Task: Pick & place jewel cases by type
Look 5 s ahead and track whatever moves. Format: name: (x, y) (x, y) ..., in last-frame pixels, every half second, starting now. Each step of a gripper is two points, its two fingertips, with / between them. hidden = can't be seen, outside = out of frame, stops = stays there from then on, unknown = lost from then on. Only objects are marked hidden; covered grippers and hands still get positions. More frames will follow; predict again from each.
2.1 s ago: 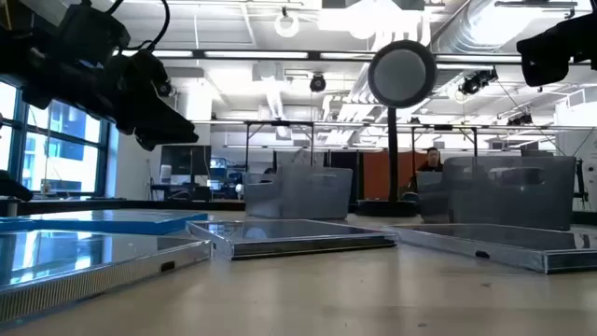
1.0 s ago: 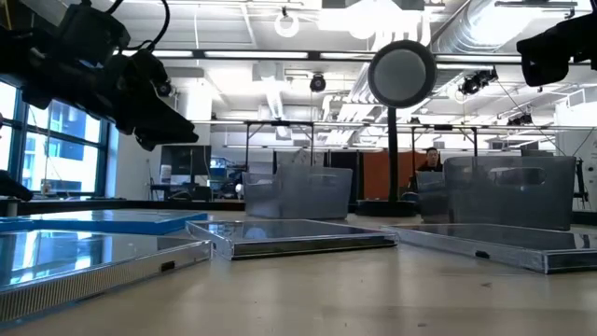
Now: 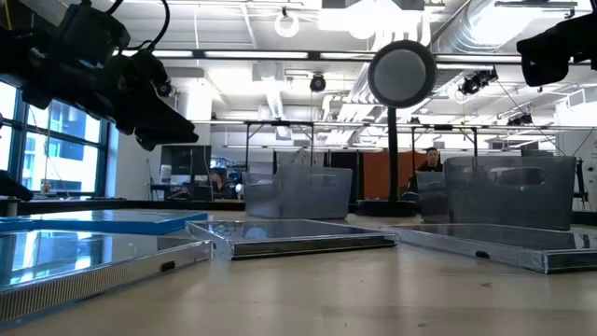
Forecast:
left gripper: (198, 139)/(194, 127) (198, 139)/(194, 127) (198, 139)/(194, 127) (198, 139)/(194, 127) (198, 139)/(194, 127) (199, 141)/(199, 132) (207, 115)/(209, 105) (210, 63)/(212, 53) (181, 50)/(181, 40) (139, 33)/(129, 15) (185, 100)/(176, 83)
right gripper: (530, 84)/(519, 46) (530, 84)/(519, 46) (530, 84)/(519, 46) (530, 84)/(519, 46) (530, 84)/(519, 46) (530, 84)/(519, 46) (530, 84)/(519, 46) (529, 75)/(520, 42) (528, 52)/(524, 33) (494, 8)/(492, 5) (451, 9)/(450, 4)

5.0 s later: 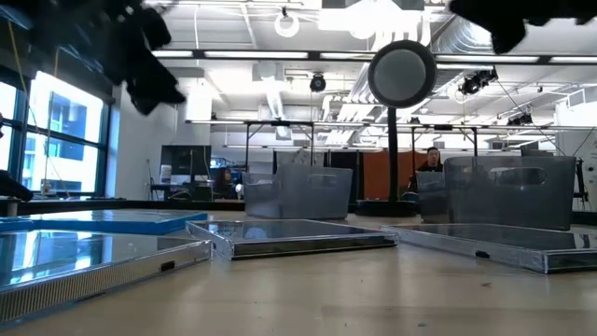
clear jewel case with black tray: (287, 235) (287, 235) (287, 235) (287, 235) (285, 235) (282, 235) (279, 235) (263, 239) (247, 243) (253, 239) (258, 236)
left gripper: (185, 100)/(176, 83) (209, 162)/(206, 154) (227, 184)/(223, 178) (243, 181)/(239, 175) (246, 196)/(247, 185) (249, 212)/(256, 196) (252, 227)/(264, 207) (230, 227)/(242, 209) (195, 231)/(190, 222) (195, 224)/(191, 217) (196, 218)/(191, 211)
right gripper: (451, 9)/(450, 4) (347, 40)/(342, 11) (336, 90)/(330, 83) (386, 261)/(377, 252) (374, 258)/(365, 249) (362, 254)/(353, 246) (350, 250)/(340, 244) (361, 252)/(349, 245) (369, 251)/(350, 244) (378, 252)/(362, 245) (387, 254)/(374, 246)

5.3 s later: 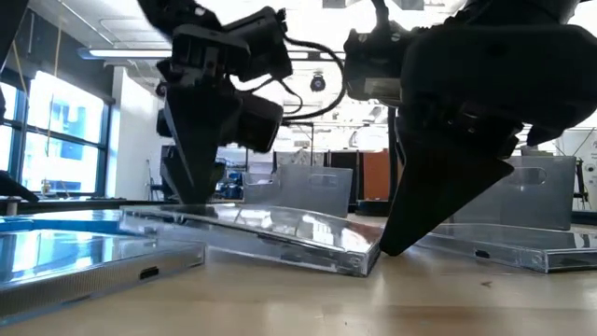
clear jewel case with black tray: (261, 234) (263, 238) (265, 242) (265, 242) (263, 241) (257, 239) (260, 234) (269, 237) (285, 248) (291, 250) (283, 229)
left gripper: (196, 215)/(191, 208) (191, 222)/(187, 216) (187, 230)/(185, 225) (185, 234)/(192, 232) (190, 234)/(197, 232) (198, 234)/(204, 232) (211, 234)/(218, 232) (223, 234)/(229, 232) (230, 234)/(237, 232) stops
right gripper: (392, 255)/(382, 247) (393, 255)/(383, 248) (395, 256)/(384, 248) (398, 256)/(385, 247) (393, 255)/(379, 235) (365, 242)/(347, 211) (368, 232)/(341, 194) (380, 237)/(343, 195) (401, 256)/(352, 214) (405, 262)/(349, 220) (386, 230)/(335, 189)

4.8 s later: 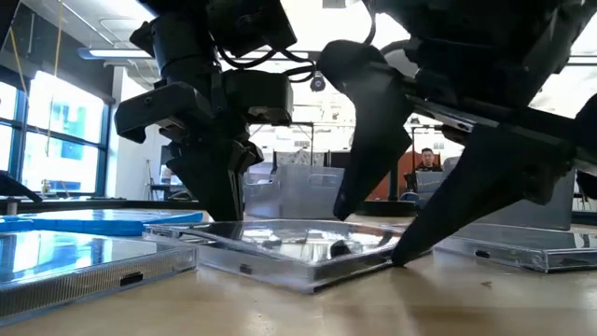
clear jewel case with black tray: (286, 250) (278, 198) (283, 209) (288, 219) (287, 216) (278, 190) (269, 164) (270, 161) (265, 140) (266, 132) (266, 129)
right gripper: (396, 263)/(340, 217) (371, 180)/(327, 147) (385, 195)/(335, 162) (399, 210)/(343, 177) (398, 202)/(342, 170) (375, 157)/(326, 131) (353, 113)/(310, 91) (360, 113)/(317, 92) (336, 64)/(302, 53) (317, 45)/(289, 38) (308, 38)/(283, 34)

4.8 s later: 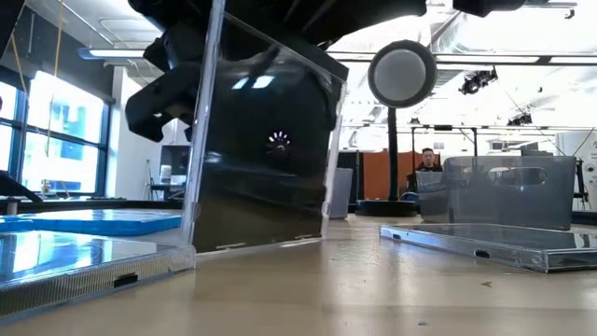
clear jewel case with black tray: (266, 129) (266, 129) (267, 125) (264, 124) (271, 131) (283, 131) (288, 132) (292, 134) (331, 127) (396, 114) (460, 101)
left gripper: (243, 234)/(250, 232) (240, 234)/(247, 232) (242, 234)/(251, 232) (239, 233)/(258, 232) (243, 233)/(274, 230) (245, 232)/(280, 229) (232, 214)/(266, 210) (216, 193)/(247, 187) (212, 153)/(237, 147) (217, 100)/(231, 96) (222, 48)/(226, 45)
right gripper: (304, 41)/(280, 37) (314, 34)/(288, 30) (315, 26)/(286, 24) (315, 19)/(285, 20) (317, 42)/(287, 34) (347, 70)/(316, 49) (352, 85)/(331, 65) (349, 97)/(340, 83) (379, 92)/(375, 81) (431, 75)/(427, 67) (483, 58)/(479, 53)

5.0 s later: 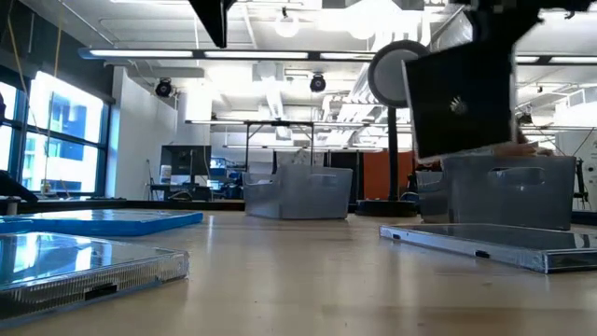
clear jewel case with black tray: (460, 101) (491, 144) (494, 149) (503, 155) (509, 168) (512, 187) (508, 196) (506, 201) stops
translucent grey plastic bin: (498, 193) (511, 192) (518, 193) (516, 193) (517, 193) (513, 194) (505, 194) stops
left gripper: (222, 48)/(226, 45) (223, 50)/(227, 48) (225, 50)/(230, 48) (226, 50)/(230, 48) (226, 50)/(231, 48) (229, 50)/(234, 47) (235, 49)/(239, 46) (240, 46)/(245, 43) (221, 82)/(226, 80) (243, 118)/(249, 115) (288, 155)/(295, 149)
right gripper: (483, 58)/(479, 53) (506, 108)/(502, 102) (501, 115)/(497, 108) (501, 120)/(496, 115) (512, 132)/(506, 128) (523, 159)/(513, 155) (533, 160)/(516, 153) (561, 149)/(534, 144) (511, 95)/(490, 90) (514, 65)/(484, 65) (563, 151)/(515, 147)

